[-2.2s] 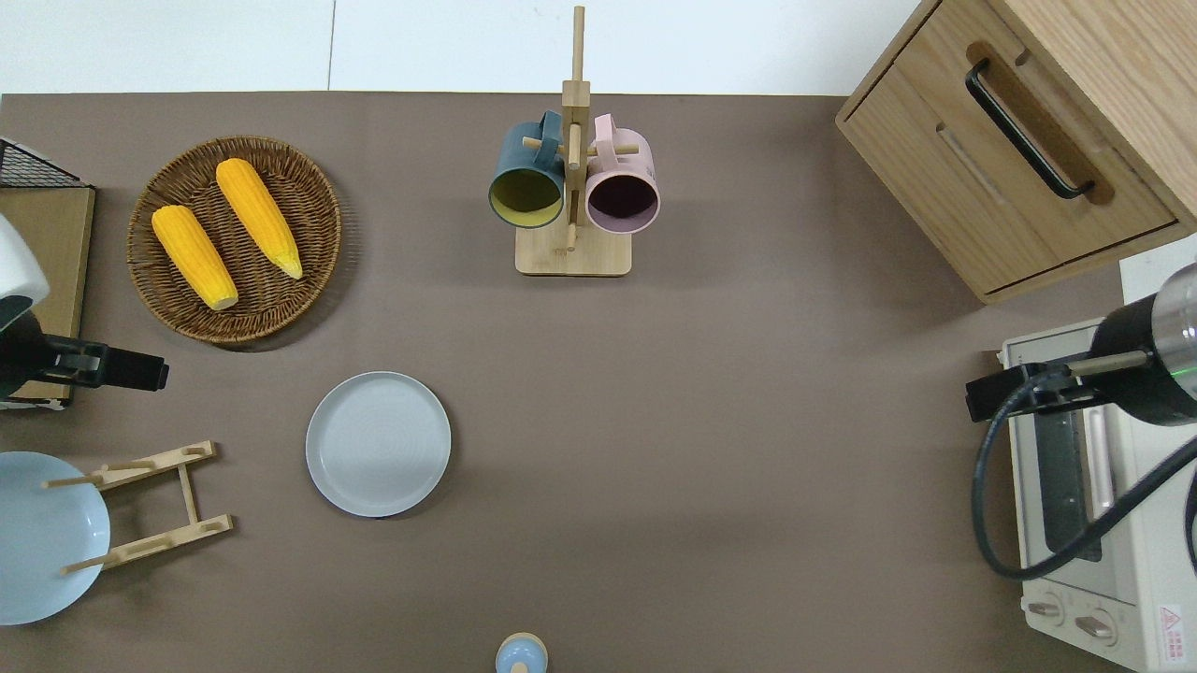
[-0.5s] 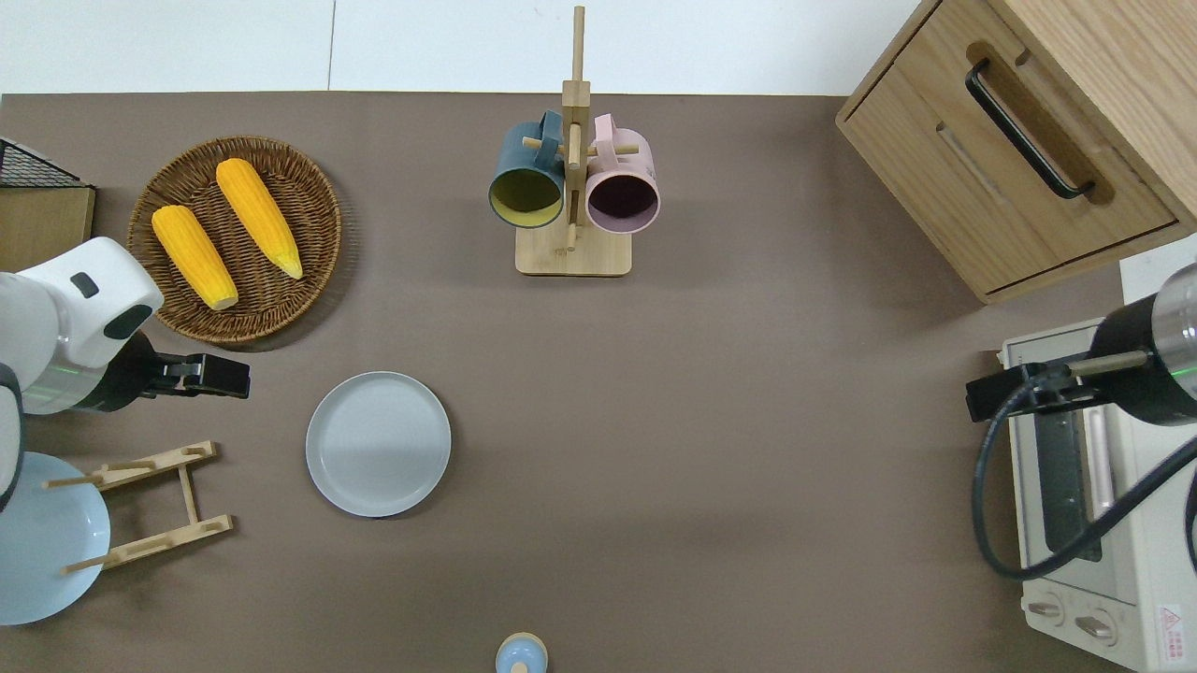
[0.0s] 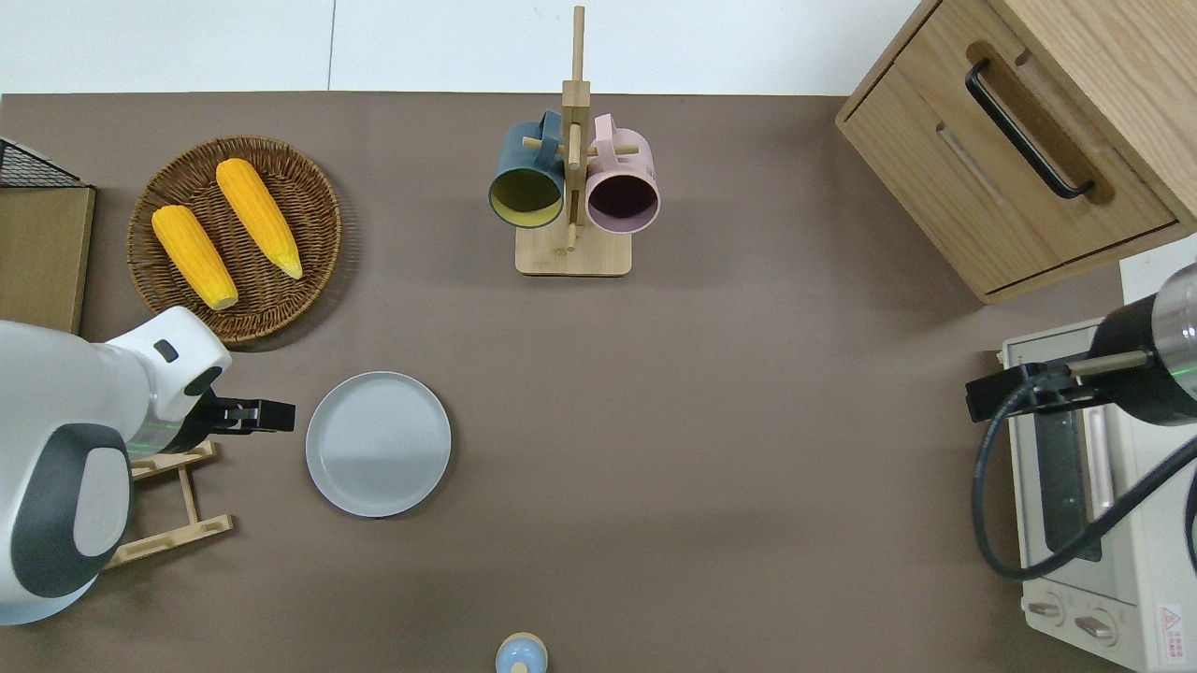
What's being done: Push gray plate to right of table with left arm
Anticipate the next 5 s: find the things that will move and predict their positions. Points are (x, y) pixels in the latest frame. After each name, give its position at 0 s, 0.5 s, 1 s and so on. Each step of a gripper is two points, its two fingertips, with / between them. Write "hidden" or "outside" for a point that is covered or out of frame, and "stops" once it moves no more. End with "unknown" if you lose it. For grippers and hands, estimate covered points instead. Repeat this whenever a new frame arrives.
gray plate: (378, 443) (378, 443) (378, 443) (378, 443) (378, 446) (384, 454) (409, 455) (442, 456) (516, 458) (589, 458) (641, 456)
robot's left gripper: (283, 421)/(205, 422) (318, 446)/(246, 449) (337, 467)/(271, 470) (344, 469)/(280, 472) (323, 465)/(300, 466) (316, 462)/(313, 462) (342, 462)/(341, 462) (408, 465)/(408, 465) (481, 470)/(480, 470) (526, 471)/(525, 471) (571, 471)/(570, 471)

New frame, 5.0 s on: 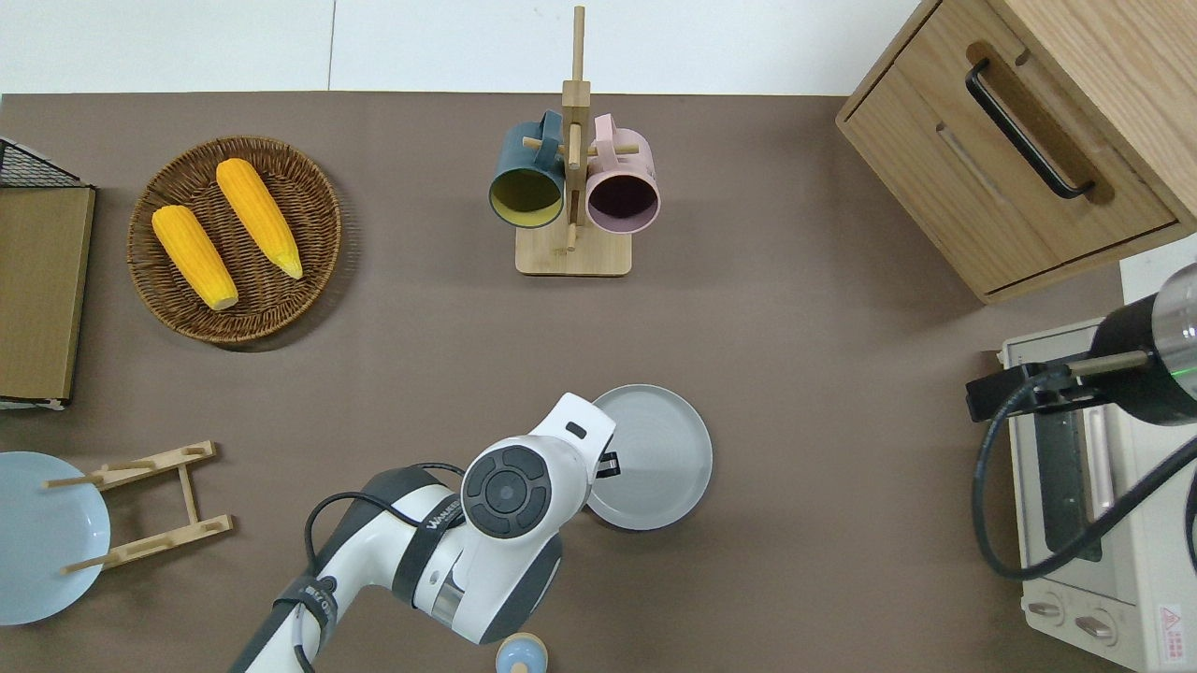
gray plate: (641, 456) (685, 456) (709, 456) (731, 455) (751, 454) stops
robot's left gripper: (571, 471)/(570, 471) (617, 472)/(616, 472) (659, 476)/(658, 477) (684, 471)/(683, 471) (685, 471)/(682, 472) (703, 469)/(659, 480) (710, 469)/(645, 484) (663, 454)/(595, 466) (592, 436)/(519, 444) (474, 413)/(397, 419) (351, 395)/(269, 394)

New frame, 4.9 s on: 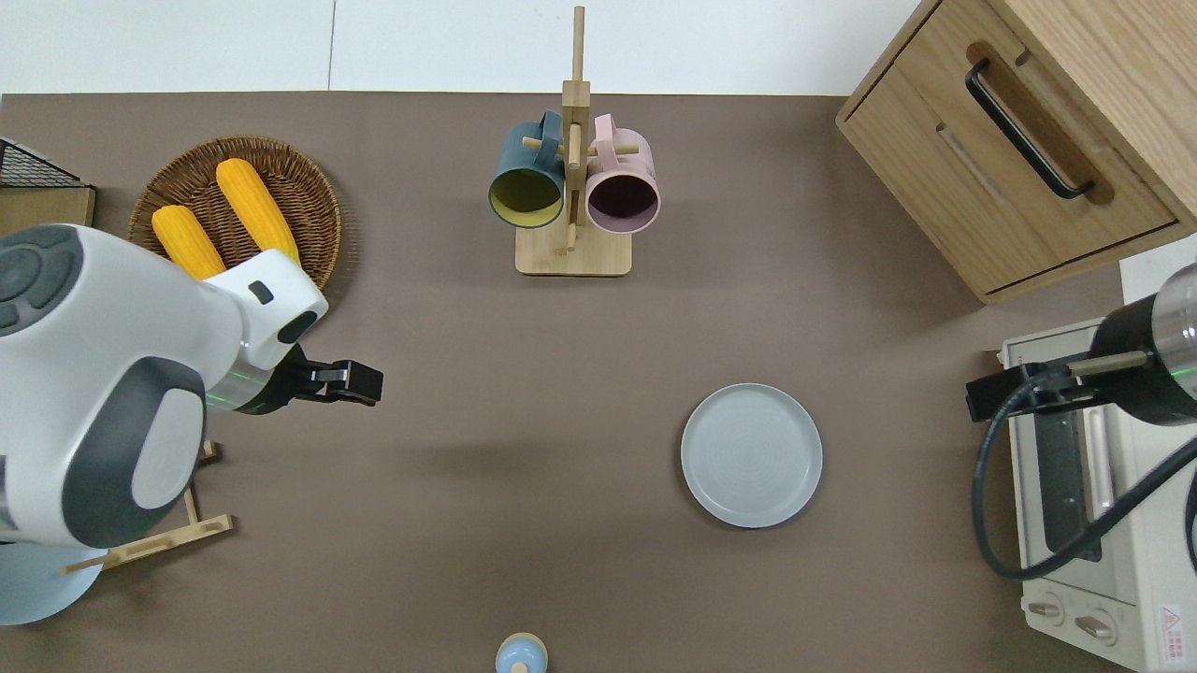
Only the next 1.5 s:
robot's left gripper: (386, 398)/(306, 400) (280, 390)/(195, 383) (193, 372)/(100, 364) (162, 372)/(65, 360)

